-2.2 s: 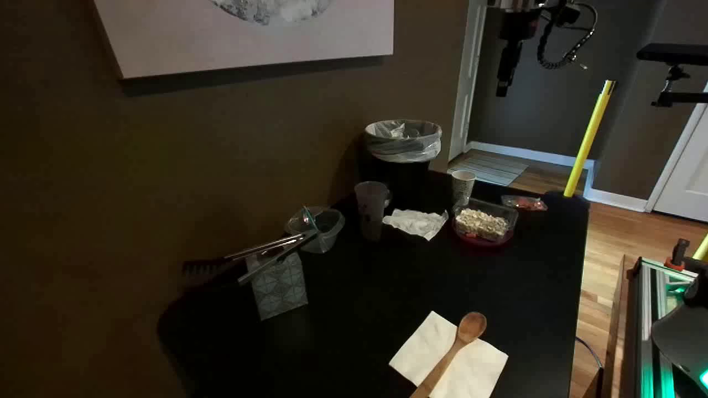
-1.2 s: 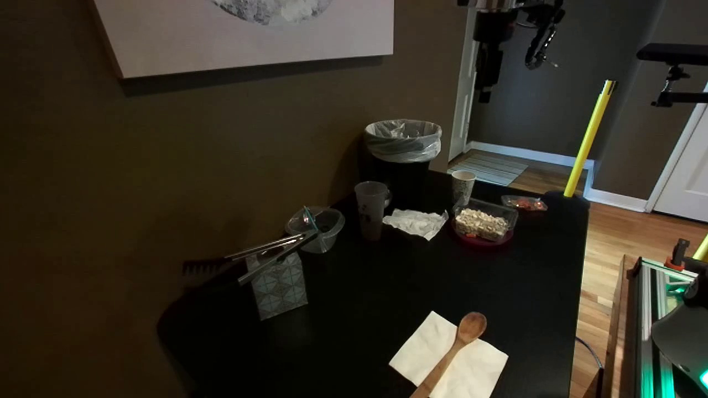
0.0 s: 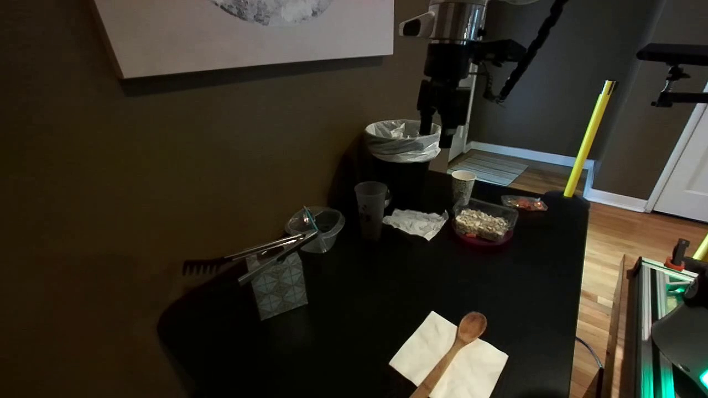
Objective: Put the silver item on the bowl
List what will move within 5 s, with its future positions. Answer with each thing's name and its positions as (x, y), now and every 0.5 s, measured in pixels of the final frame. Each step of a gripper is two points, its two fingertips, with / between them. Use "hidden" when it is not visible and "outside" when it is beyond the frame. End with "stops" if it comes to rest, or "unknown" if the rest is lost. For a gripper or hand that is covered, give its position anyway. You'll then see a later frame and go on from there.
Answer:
gripper: (425, 135)/(444, 148) (388, 151)/(413, 163) (327, 197)/(358, 205) (307, 209)/(337, 218) (277, 237)/(305, 252) (261, 228)/(285, 246) (261, 229)/(284, 247) (261, 229)/(283, 247) (268, 231)/(289, 248) (271, 234)/(292, 251) (273, 237)/(290, 252)

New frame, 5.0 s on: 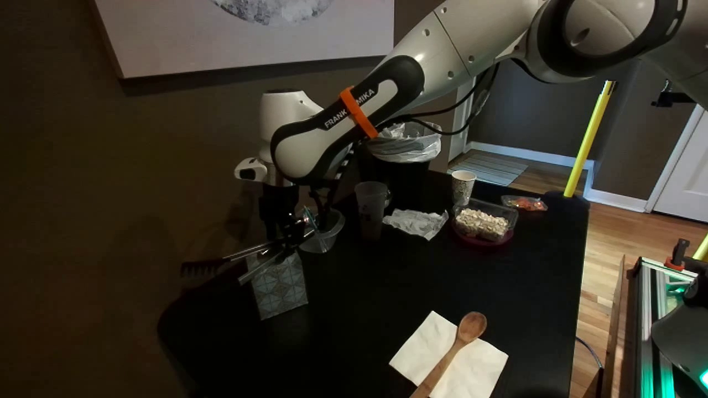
silver tongs with black tips: (251, 259) (250, 260) (253, 257) (251, 233) (250, 215) (257, 204) (275, 188) (280, 187) (287, 193) (294, 208) (299, 218)
gripper: (273, 237)/(290, 252) (277, 243)/(289, 253) (277, 243)/(283, 249) (269, 231)/(276, 237) (276, 207)/(282, 212) (275, 193)/(282, 198) (293, 179)/(302, 183) (293, 178)/(301, 183) (303, 184)/(310, 188) (311, 196)/(318, 200) (314, 206)/(321, 210)

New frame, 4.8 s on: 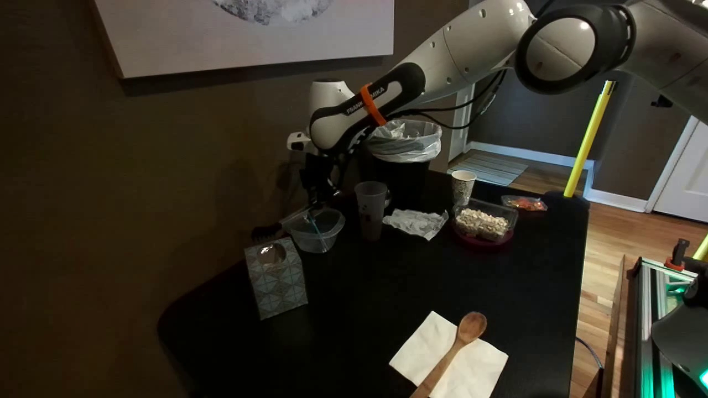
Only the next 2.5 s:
silver tongs with black tips: (297, 216) (303, 222) (306, 224) (304, 226) stops
gripper: (313, 203)/(319, 208) (320, 210)/(326, 215) (323, 214)/(330, 218) (321, 214)/(329, 219) (314, 205)/(329, 215) (311, 197)/(327, 208)

